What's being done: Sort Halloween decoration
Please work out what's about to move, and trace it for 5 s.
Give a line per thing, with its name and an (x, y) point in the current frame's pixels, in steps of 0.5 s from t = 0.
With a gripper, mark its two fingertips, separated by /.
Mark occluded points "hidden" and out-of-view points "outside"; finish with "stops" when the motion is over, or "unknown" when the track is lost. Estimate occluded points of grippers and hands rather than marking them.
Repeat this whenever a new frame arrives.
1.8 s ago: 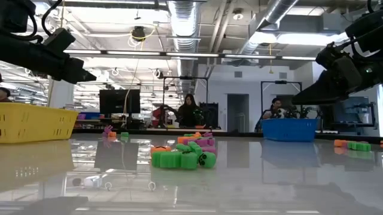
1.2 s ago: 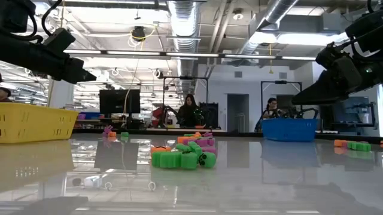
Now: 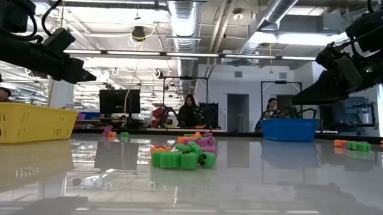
robot's right gripper: (292, 107)/(292, 109) (280, 76)/(281, 81) (308, 80)/(308, 85) (376, 105)/(378, 110) outside outside outside outside outside outside outside

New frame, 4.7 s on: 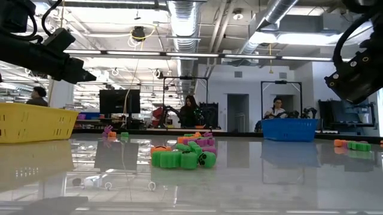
purple Halloween toy: hidden hidden (325, 154) (324, 154) (324, 154) (324, 154) (324, 154) (322, 153) (321, 152) (272, 86) (278, 101)
robot's right gripper: outside outside (266, 79)/(267, 80) (234, 103)/(234, 103) (290, 79)/(286, 81) (334, 97)/(326, 97) (327, 109)/(304, 110) (341, 195)/(316, 184) (318, 148)/(312, 147) (266, 84)/(266, 83) (280, 106)/(283, 105)

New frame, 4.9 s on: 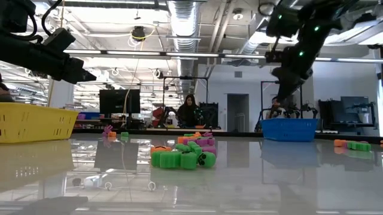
green Halloween toy: hidden hidden hidden hidden hidden hidden (206, 139) (158, 81) (103, 103) (47, 124) (25, 133)
robot's right gripper: (279, 102)/(280, 102) (283, 114)/(289, 110) (255, 104)/(260, 106) (212, 107)/(214, 109) (205, 139)/(207, 138) (205, 150)/(206, 147) (207, 142)/(207, 142) (153, 83)/(154, 84) (73, 77)/(76, 78) (38, 84)/(44, 88) (70, 70)/(76, 82)

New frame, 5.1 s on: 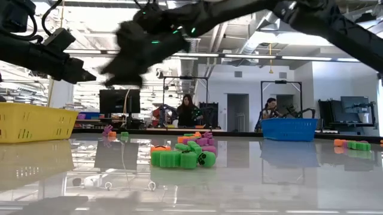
orange Halloween toy: (196, 135) (196, 135) (196, 135) (197, 135) (162, 112) (103, 73) hidden hidden hidden hidden hidden
robot's right gripper: (104, 77)/(107, 87) (143, 105)/(149, 109) (190, 121)/(196, 123) (197, 138)/(204, 138) (200, 141)/(203, 140) (138, 86)/(139, 87) outside outside outside outside outside

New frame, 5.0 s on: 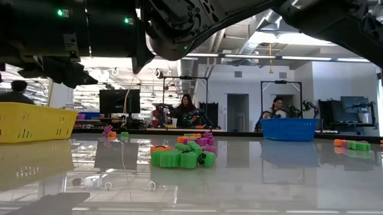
orange Halloween toy: (341, 143) (341, 143) (341, 143) (341, 143) (341, 143) (341, 143) (337, 142) (327, 143) (327, 143) (327, 143) (318, 141)
orange Halloween toy: (382, 143) (382, 143) (382, 143) (382, 143) (382, 143) (382, 143) (357, 136) (334, 139) stops
robot's right gripper: outside outside/(76, 22) (272, 46)/(257, 65) (380, 105)/(374, 114) outside/(380, 136) outside (382, 136)/(382, 136) (325, 99)/(324, 99) (324, 118)/(325, 118) (324, 130)/(330, 129) (322, 142)/(331, 140)

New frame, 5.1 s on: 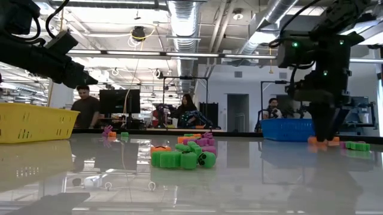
orange Halloween toy: (317, 141) (315, 141) (313, 141) (274, 117) (169, 45) hidden hidden hidden hidden hidden hidden
robot's right gripper: (321, 142)/(329, 140) (314, 140)/(323, 138) (314, 150)/(320, 148) (290, 128)/(291, 128) (168, 52)/(169, 54) outside outside outside (203, 113)/(193, 124) (203, 122)/(201, 125) (207, 154)/(205, 153)

